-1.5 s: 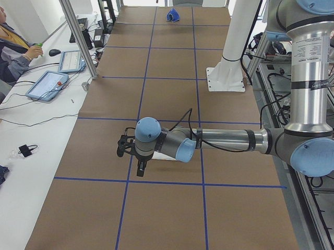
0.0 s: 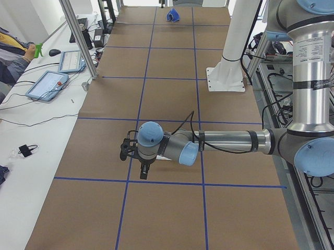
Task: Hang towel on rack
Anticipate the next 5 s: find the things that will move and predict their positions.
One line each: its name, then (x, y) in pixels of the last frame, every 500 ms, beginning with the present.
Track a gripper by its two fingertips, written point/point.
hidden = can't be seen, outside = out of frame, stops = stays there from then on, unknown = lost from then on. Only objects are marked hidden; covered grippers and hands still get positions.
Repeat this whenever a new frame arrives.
blue towel: (173, 16) (173, 16) (173, 16) (173, 16) (173, 16) (172, 16) (171, 16) (165, 17) (155, 18) (146, 20) (149, 27)
robot's left gripper: (144, 175)/(147, 156) (144, 174)/(147, 156) (144, 174)/(147, 156) (144, 174)/(147, 156) (144, 174)/(147, 156) (144, 173)/(147, 155) (143, 173)/(146, 154) (137, 156)/(139, 138) (127, 118)/(125, 101) (129, 102)/(127, 86) (129, 88)/(125, 73)
robot's right gripper: (162, 11)/(160, 7) (164, 12)/(161, 8) (165, 14)/(162, 10) (170, 15)/(165, 13) (174, 15)/(170, 14) (175, 16)/(171, 15) (172, 15)/(172, 15) (161, 11)/(161, 11) (151, 12)/(151, 12) (147, 17)/(147, 17) (150, 26)/(150, 26)

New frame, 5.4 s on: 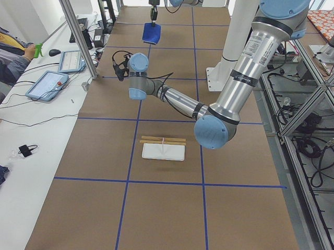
blue towel: (151, 33) (153, 34) (156, 35) (156, 36) stops
robot's left gripper: (134, 76)/(128, 62) (139, 66)/(132, 53) (147, 61)/(140, 49) (153, 57)/(147, 45) (157, 55)/(151, 44) (159, 53)/(153, 42) (159, 51)/(154, 41) (158, 49)/(154, 41) (158, 49)/(154, 42) (156, 45)/(156, 45) (153, 46)/(153, 46)
robot's right gripper: (153, 29)/(153, 29) (154, 29)/(154, 29) (157, 30)/(157, 30) (158, 31)/(158, 31) stops

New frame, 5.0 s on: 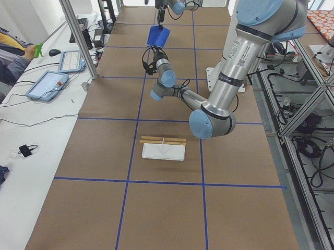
blue towel: (158, 37) (153, 60) (148, 83) (143, 107) (154, 115) (160, 122) (161, 129) (162, 137) (162, 143) stops
robot's left gripper: (153, 46)/(153, 46) (141, 54)/(141, 54) (134, 66)/(134, 66) (136, 90)/(136, 90) (150, 106)/(149, 106) (154, 107)/(154, 107) (155, 121)/(155, 120) (159, 131)/(158, 131) (157, 146)/(157, 146) (156, 155)/(155, 154) (158, 162)/(156, 159)
robot's right gripper: (159, 31)/(159, 32) (157, 28)/(156, 31) (154, 24)/(153, 27) (151, 21)/(151, 24) (151, 22)/(151, 24) (150, 23)/(151, 24) (150, 24)/(153, 25) (149, 23)/(153, 23) (149, 21)/(152, 22) stops

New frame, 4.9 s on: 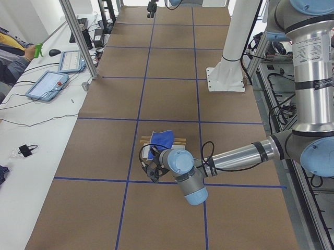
robot's left gripper: (156, 159)/(156, 158) (162, 175)/(153, 161) (150, 189)/(147, 170) (137, 199)/(140, 180) (138, 186)/(142, 167) (146, 170)/(151, 153) (153, 169)/(159, 151) (155, 167)/(160, 149) (154, 168)/(159, 150) (152, 168)/(157, 150) (151, 172)/(156, 154)
robot's right gripper: (148, 20)/(152, 20) (147, 19)/(151, 19) (147, 15)/(150, 15) (154, 11)/(154, 7) (164, 11)/(162, 6) (166, 13)/(164, 8) (166, 14)/(164, 10) (167, 15)/(165, 12) (167, 13)/(164, 10) (165, 8)/(161, 4) (165, 7)/(161, 4)

